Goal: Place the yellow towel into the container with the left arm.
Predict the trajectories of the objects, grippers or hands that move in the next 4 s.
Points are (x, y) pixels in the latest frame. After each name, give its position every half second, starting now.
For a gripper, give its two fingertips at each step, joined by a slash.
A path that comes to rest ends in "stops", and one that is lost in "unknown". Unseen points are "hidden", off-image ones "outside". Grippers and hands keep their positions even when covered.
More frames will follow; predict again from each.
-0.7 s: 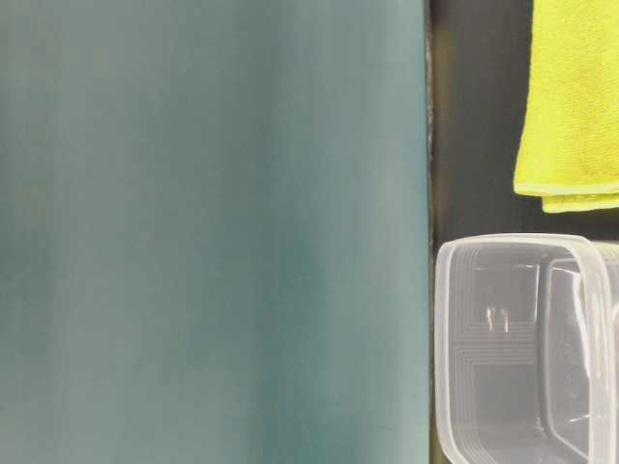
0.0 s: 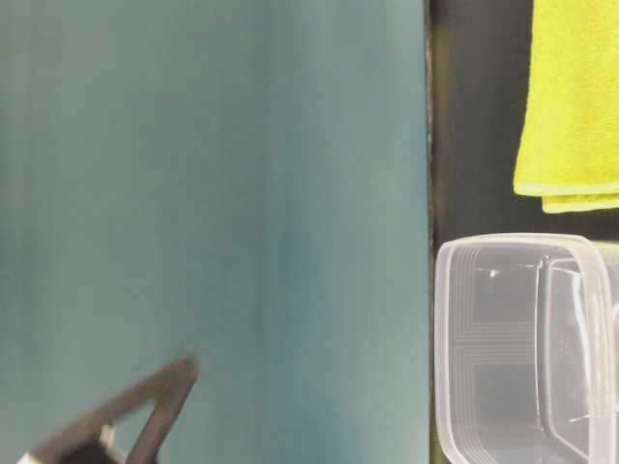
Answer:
yellow towel: (576, 102) (576, 102) (576, 102) (577, 102) (531, 85) (387, 141) (339, 278) (449, 322) (558, 365)
black robot gripper: (194, 363)/(189, 358) (310, 199)/(305, 193) (448, 99)/(444, 86) (617, 95)/(617, 68) (544, 75)/(543, 61) (367, 149)/(365, 142) (310, 318)/(301, 306) (395, 366)/(368, 342) (479, 413)/(435, 378)

